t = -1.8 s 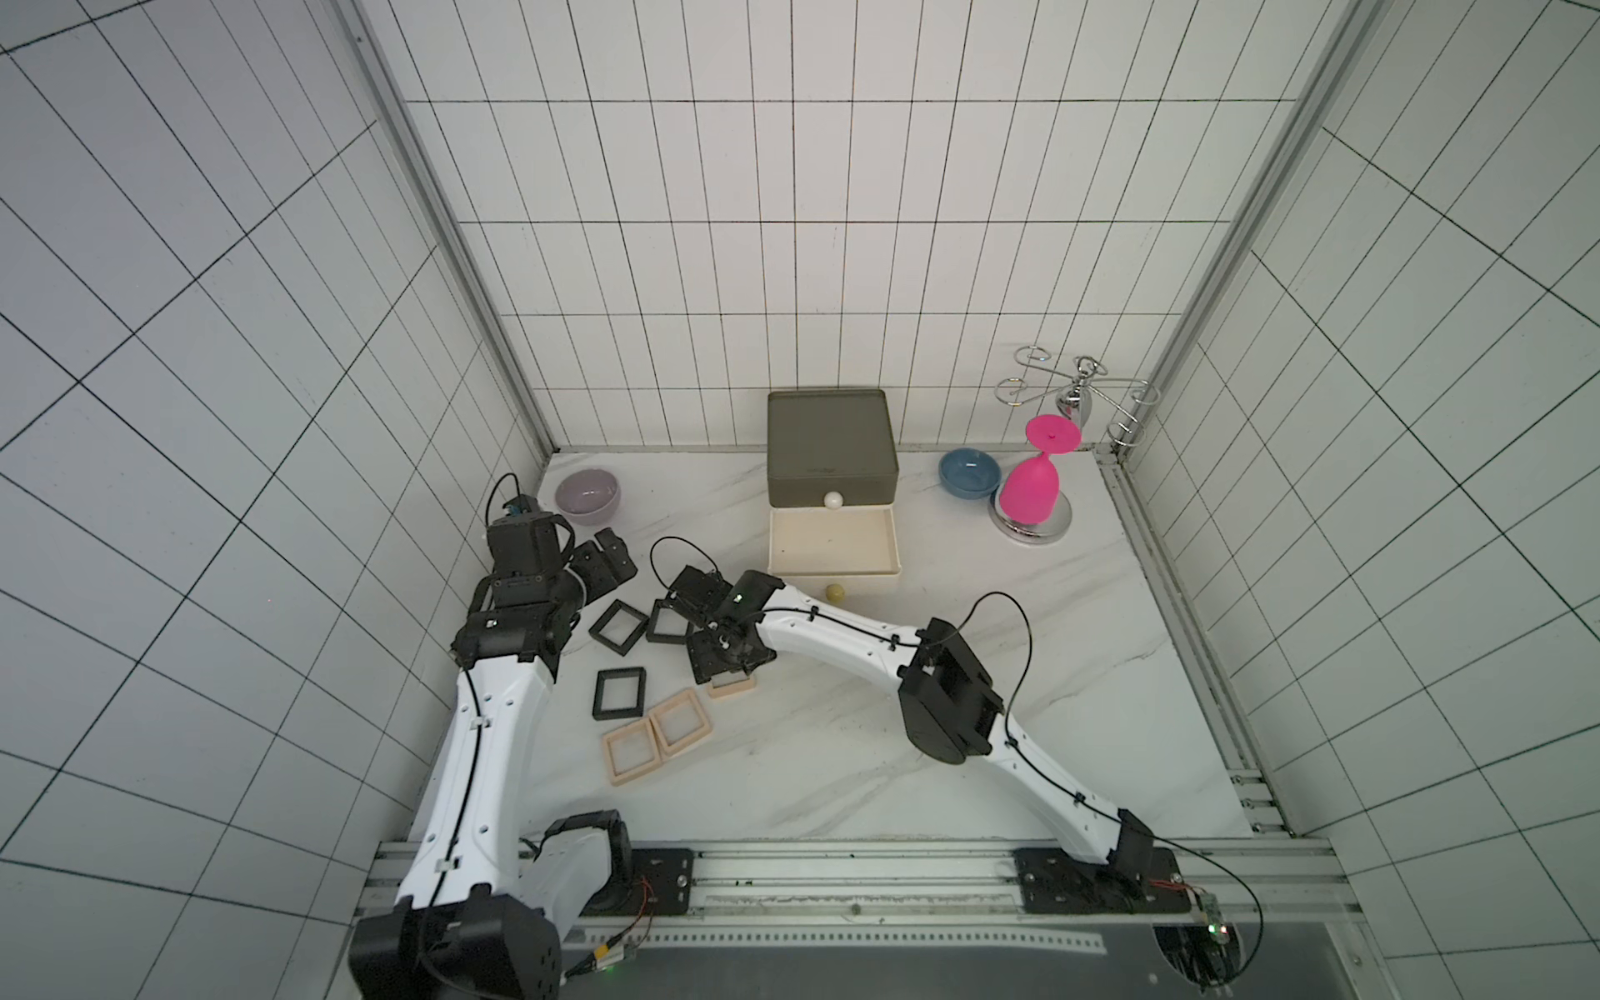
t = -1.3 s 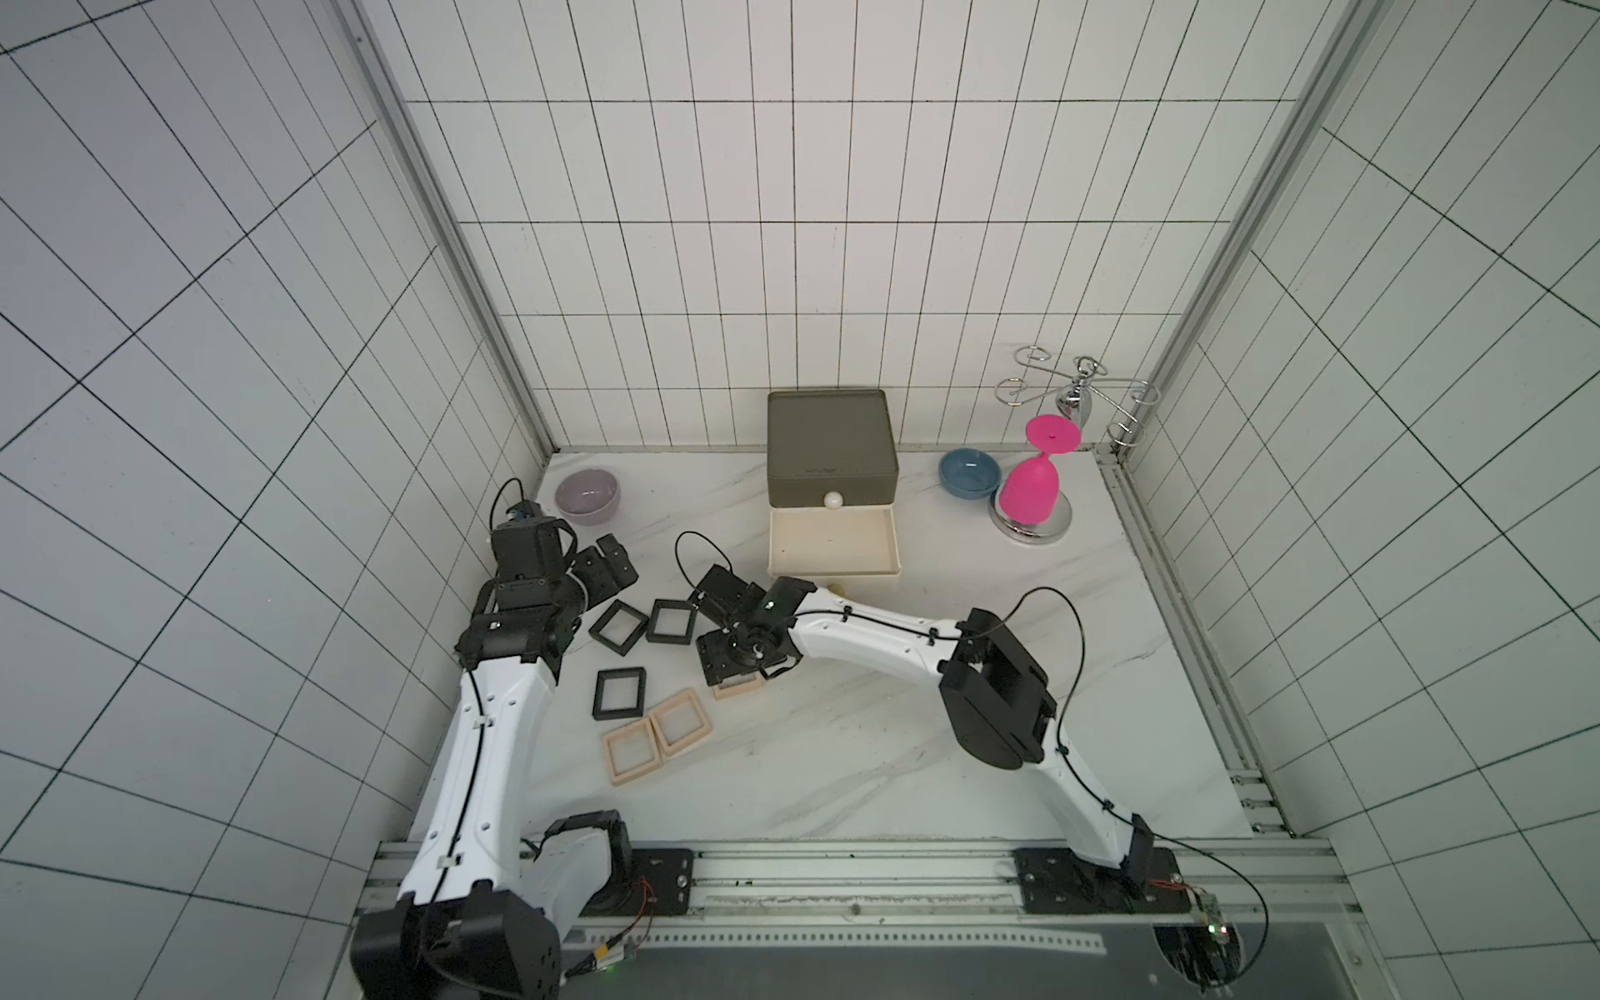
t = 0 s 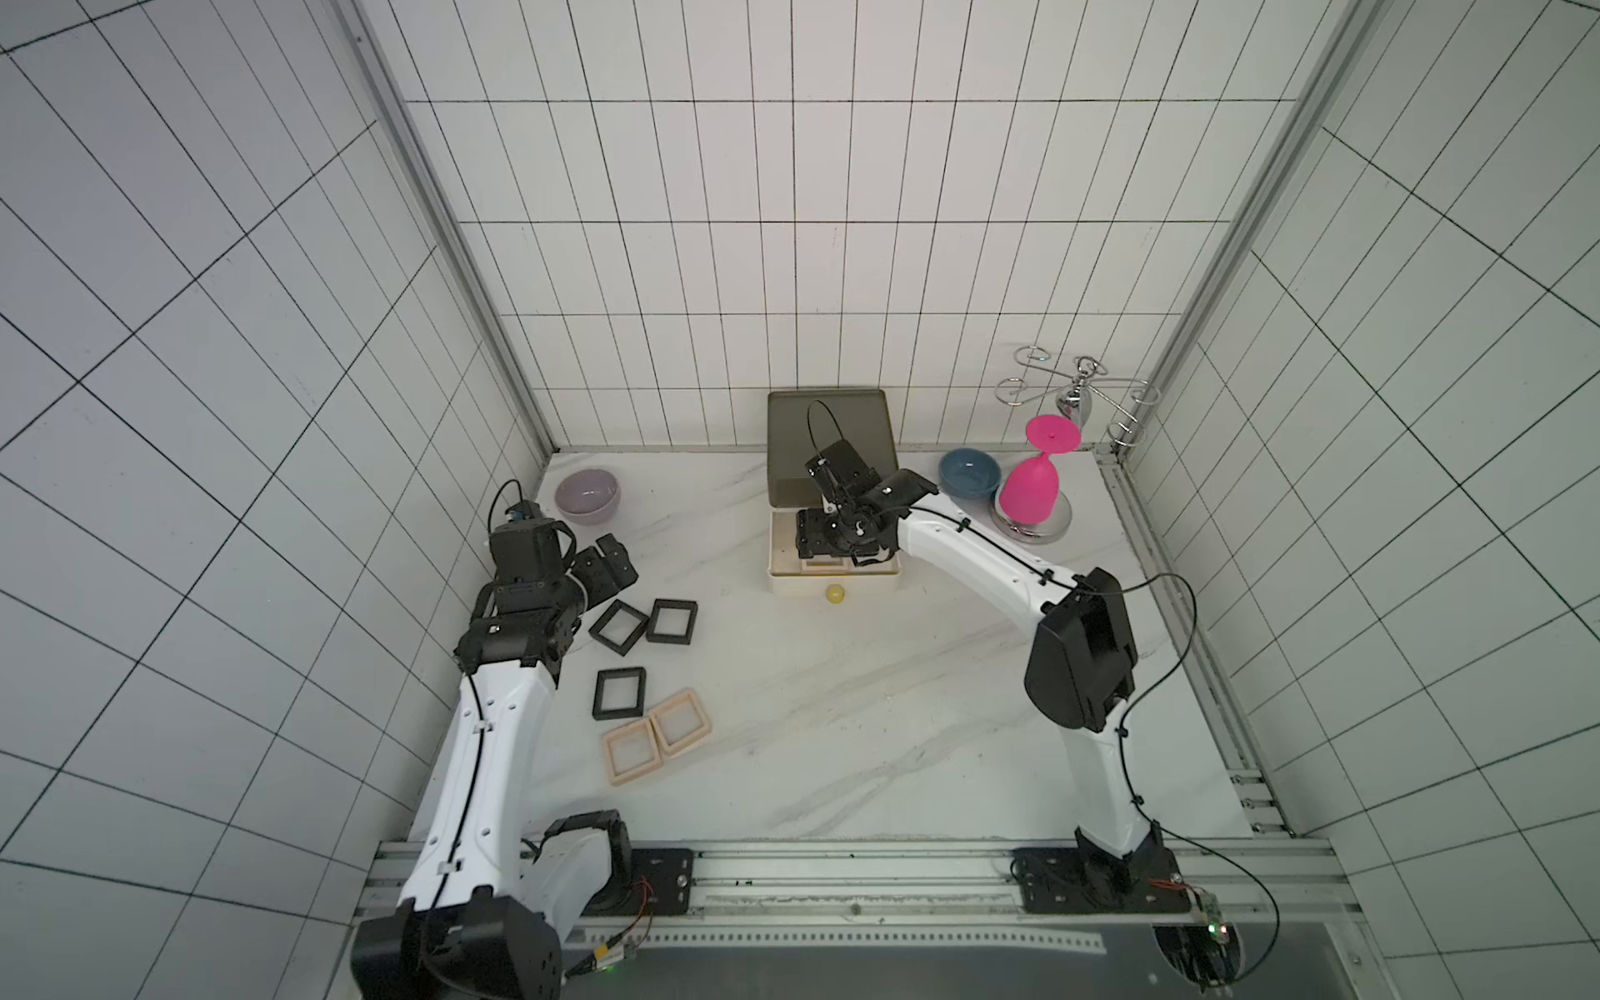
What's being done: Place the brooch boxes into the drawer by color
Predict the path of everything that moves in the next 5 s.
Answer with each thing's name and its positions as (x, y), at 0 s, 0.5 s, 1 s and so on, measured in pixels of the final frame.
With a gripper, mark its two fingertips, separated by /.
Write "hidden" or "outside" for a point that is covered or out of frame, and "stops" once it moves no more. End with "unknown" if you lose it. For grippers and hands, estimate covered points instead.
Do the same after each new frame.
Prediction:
peach square brooch box: (680, 720) (680, 720) (680, 720) (680, 720) (680, 720) (680, 720) (680, 720) (684, 718) (687, 660) (779, 549) (828, 532)
robot's left gripper: (564, 584)/(622, 550) (566, 584)/(624, 550) (567, 584)/(624, 550) (561, 586)/(618, 551) (552, 589)/(608, 551) (545, 590)/(602, 552) stops
robot's right gripper: (799, 543)/(842, 541) (784, 532)/(827, 531) (779, 531)/(828, 530) (744, 576)/(797, 562) (696, 697)/(739, 669) (683, 702)/(716, 681) (690, 714)/(712, 699) (700, 709)/(706, 705) (703, 669)/(708, 667) (801, 527)/(806, 526) (871, 531)/(876, 531)

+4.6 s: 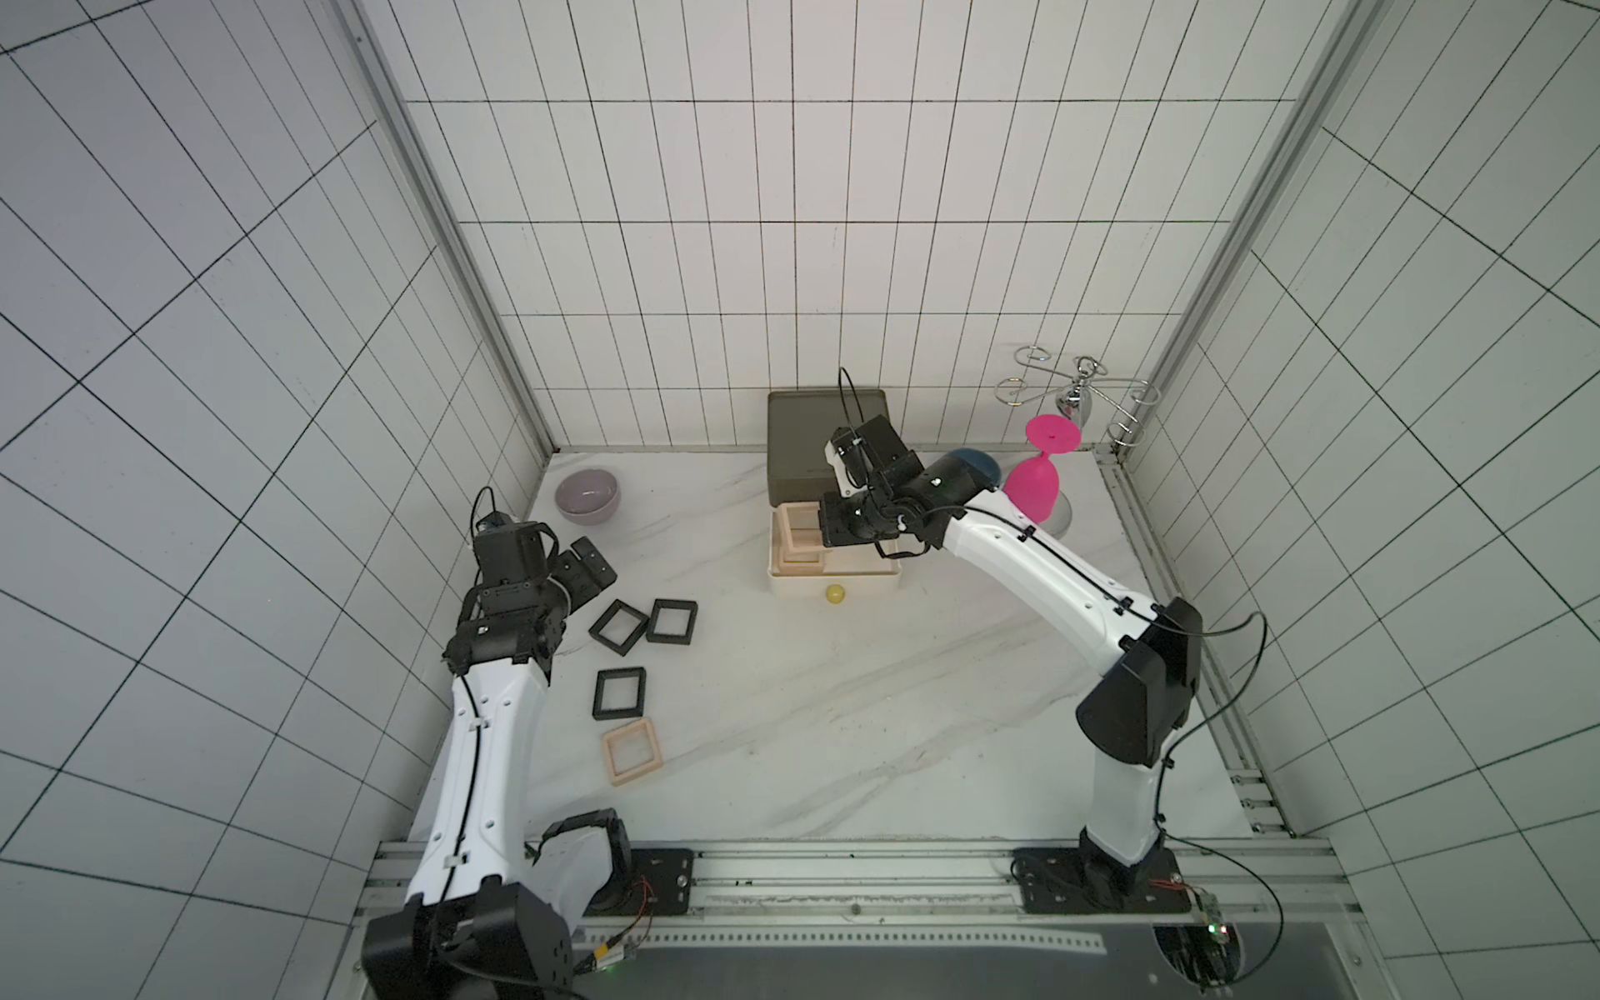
peach square brooch box: (803, 525) (834, 533) (860, 542) stops
peach square brooch box: (630, 750) (630, 750) (630, 750) (630, 750) (630, 750) (630, 750) (630, 750) (632, 749) (641, 744) (670, 722) (710, 635)
robot's left gripper: (539, 597)/(595, 556) (540, 597)/(597, 555) (541, 596)/(597, 555) (542, 596)/(598, 555) (537, 597)/(593, 556) (518, 605)/(571, 559) stops
robot's right gripper: (823, 527)/(828, 526) (875, 538)/(880, 537) (882, 544)/(887, 544) (872, 542)/(894, 540) (809, 576)/(835, 567) (686, 695)/(712, 670) (651, 718)/(675, 688) (642, 746)/(663, 720) (649, 730)/(659, 718) (681, 700)/(686, 696) (727, 611)/(732, 608)

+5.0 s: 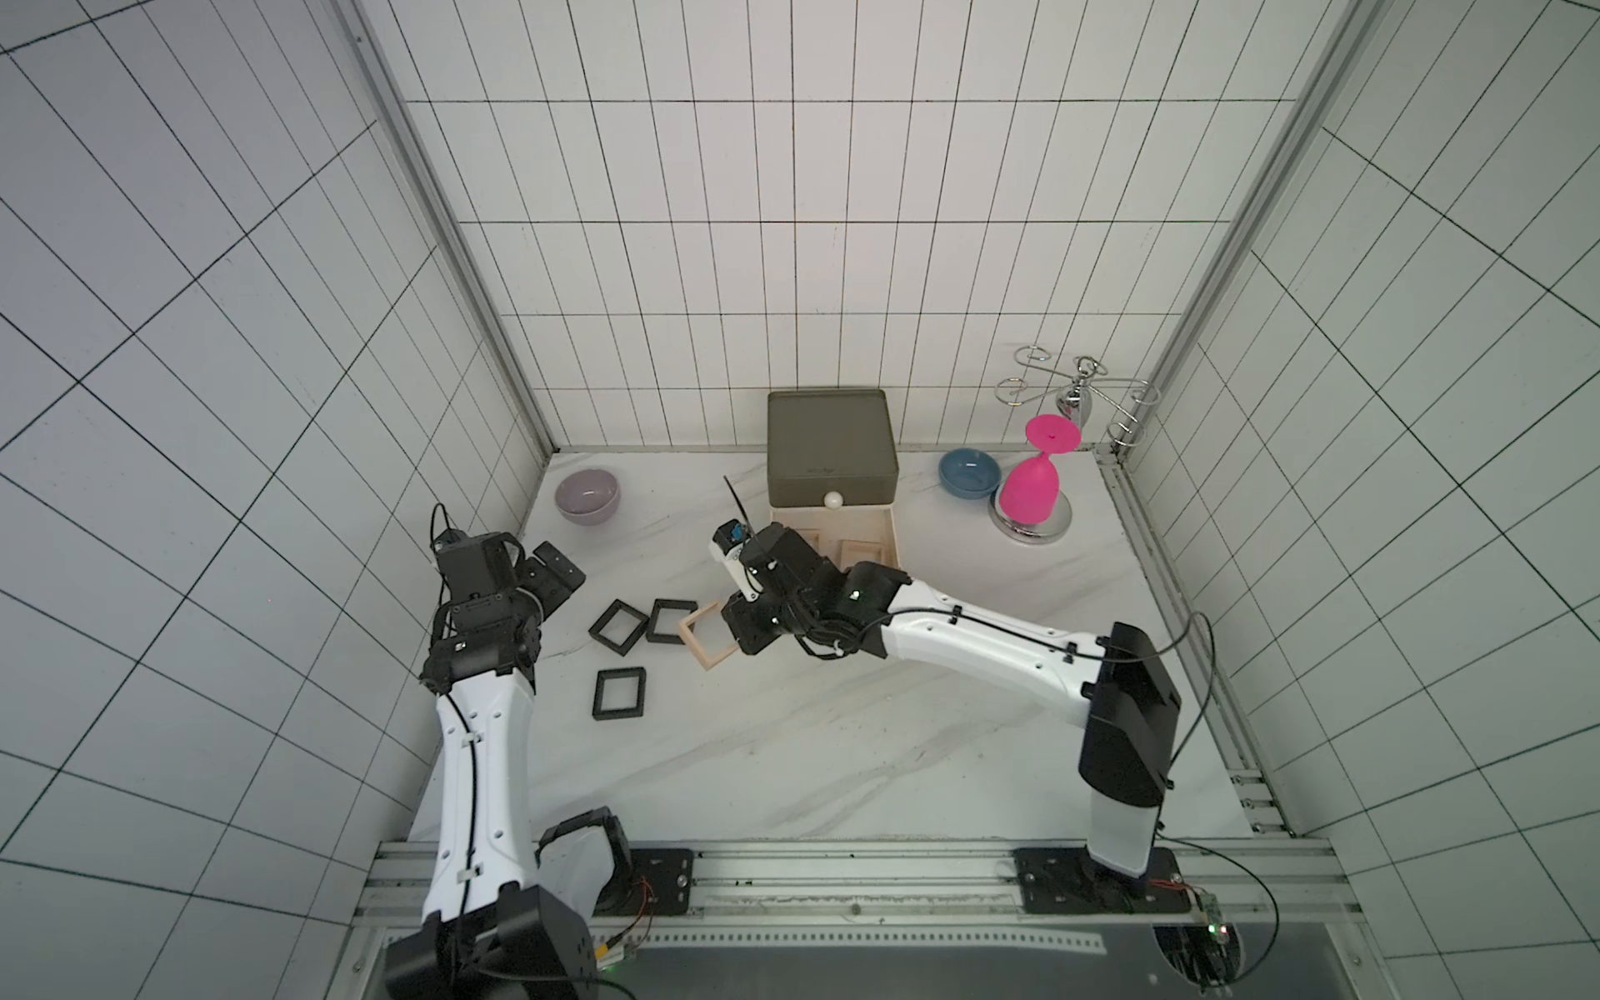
peach square brooch box: (797, 545) (797, 545) (797, 545) (797, 545) (797, 545) (797, 545) (797, 543) (797, 535) (797, 526) (797, 519) (797, 512)
peach square brooch box: (710, 635) (832, 527) (853, 540) (858, 545) (859, 548) (860, 550) (860, 548) (860, 538) (860, 529) (860, 521) (860, 513)
robot's right gripper: (727, 611)/(731, 608) (847, 521)/(853, 520) (872, 540)/(877, 539) (870, 540)/(891, 538) (864, 524)/(898, 524) (875, 614)/(876, 615) (867, 601)/(869, 602) (849, 564)/(850, 565) (853, 546)/(855, 547) (890, 561)/(892, 562) (883, 560)/(884, 561)

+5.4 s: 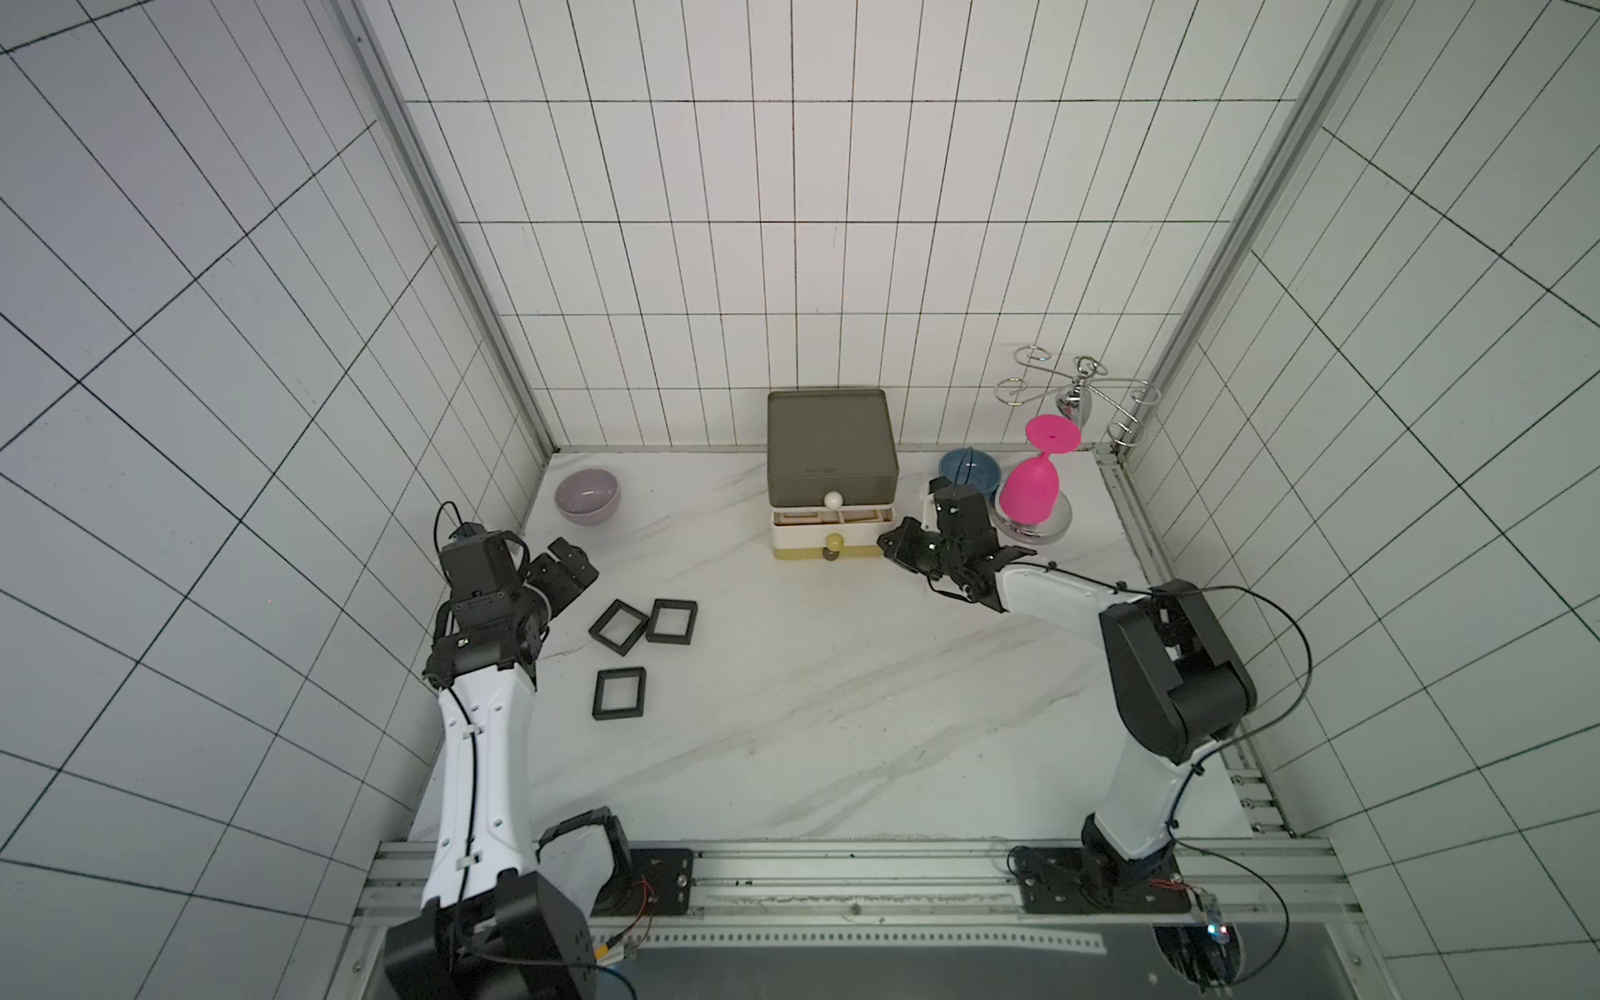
yellow drawer with grey knob: (830, 527) (830, 527) (830, 527) (830, 527) (830, 527) (830, 527) (830, 527) (830, 527) (830, 527) (828, 549) (828, 564)
robot's right gripper: (880, 539)/(881, 540) (872, 528)/(873, 529) (875, 537)/(887, 557) (845, 557)/(854, 575) (833, 547)/(842, 564) (827, 552)/(835, 569) (828, 543)/(834, 559) (827, 542)/(832, 557) (826, 544)/(830, 555) (826, 575)/(830, 586) (828, 621)/(832, 631)

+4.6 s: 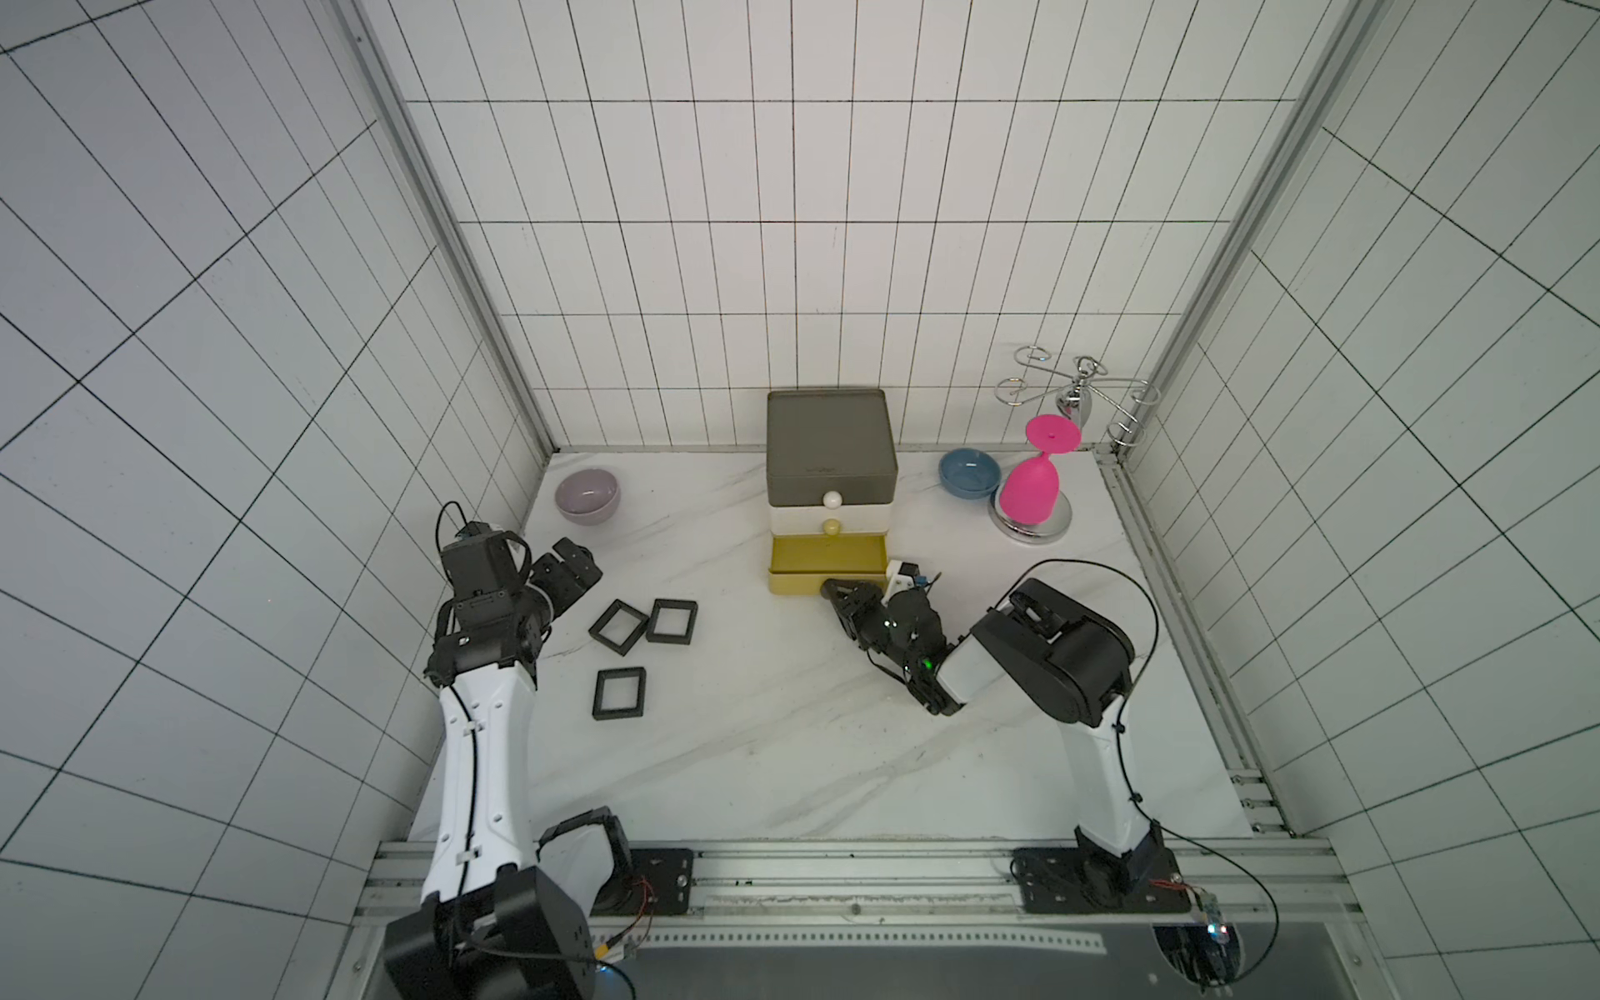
black square brooch box: (670, 620) (670, 620) (670, 620) (670, 620) (670, 620) (670, 620) (670, 620) (670, 620) (677, 624) (689, 623) (735, 591)
robot's right gripper: (825, 585)/(829, 595) (830, 625)/(834, 635) (832, 623)/(843, 647) (799, 583)/(831, 591) (690, 588)/(723, 584) (674, 607)/(704, 602) (683, 623)/(712, 616) (681, 622)/(707, 614) (688, 624)/(706, 618) (706, 626)/(711, 624) (738, 578)/(742, 577)

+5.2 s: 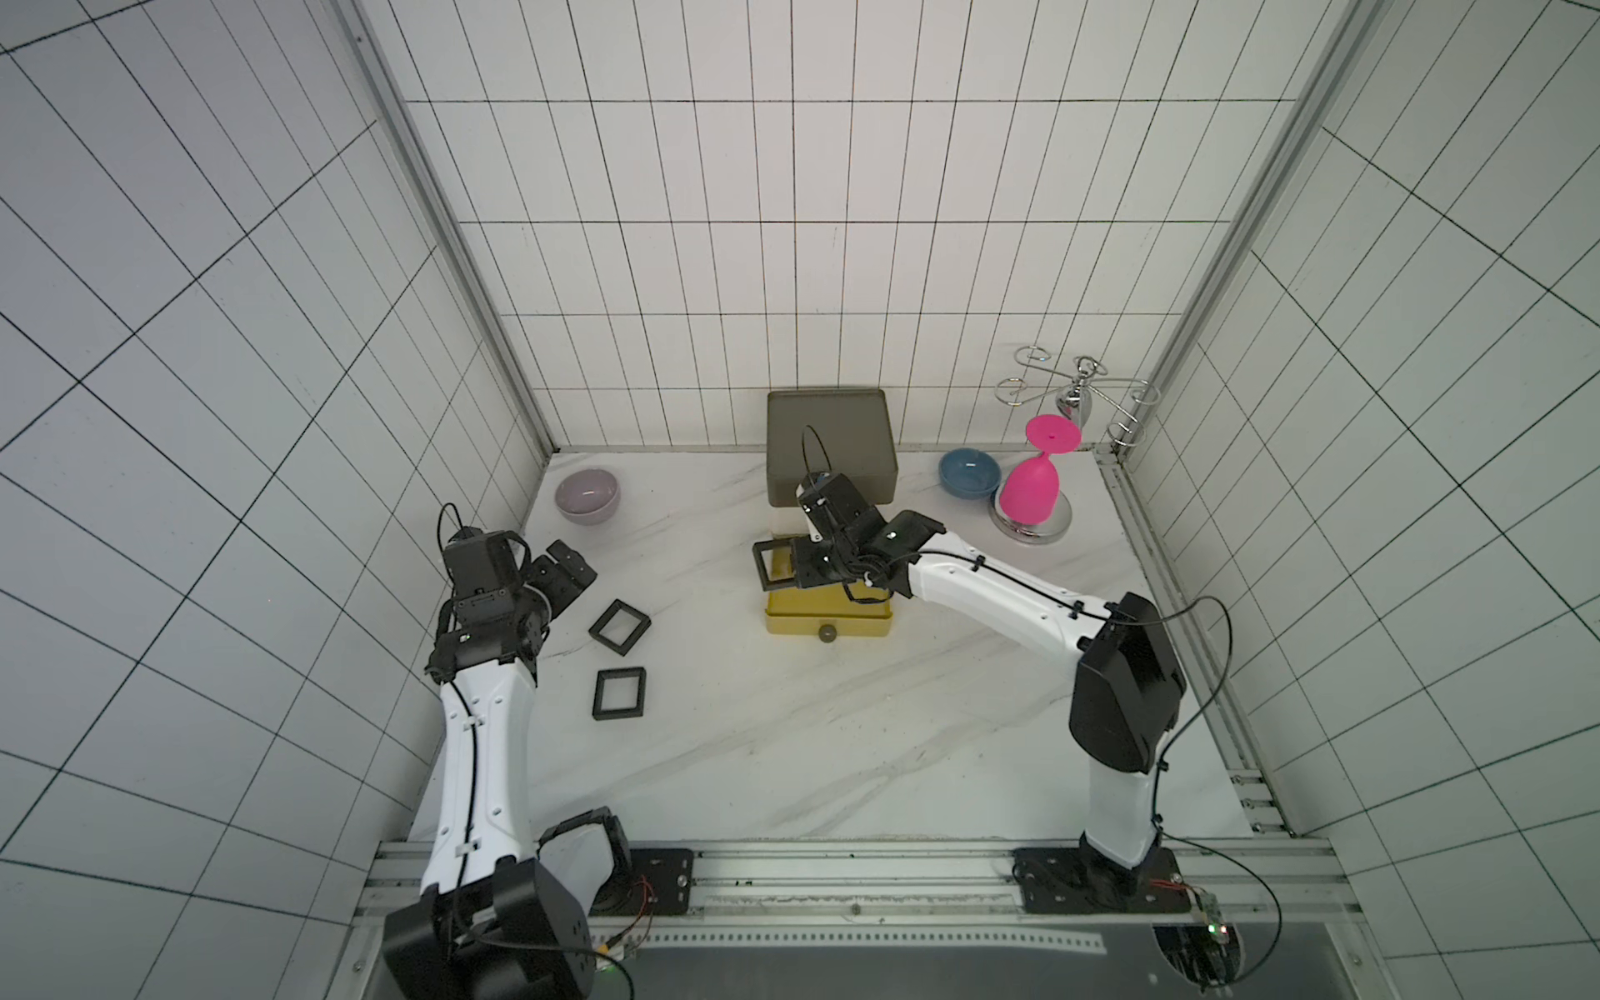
black square brooch box: (780, 562) (841, 584) (856, 596) (851, 602) hidden (850, 602) stops
black square brooch box: (617, 692) (617, 692) (617, 692) (617, 692) (617, 692) (617, 692) (617, 692) (617, 692) (617, 692) (629, 672) (712, 665)
robot's left gripper: (530, 605)/(578, 557) (532, 604)/(580, 557) (532, 604)/(580, 557) (532, 604)/(580, 557) (520, 622)/(567, 570) (466, 641)/(511, 577) (482, 648)/(526, 585) (479, 632)/(524, 569) stops
robot's right gripper: (798, 563)/(803, 563) (871, 594)/(876, 594) (874, 588)/(882, 588) (865, 587)/(884, 587) (732, 599)/(754, 589) (642, 645)/(663, 632) (625, 671)/(648, 656) (634, 679)/(657, 663) (622, 679)/(643, 665) (650, 663)/(654, 660) (735, 662)/(740, 659)

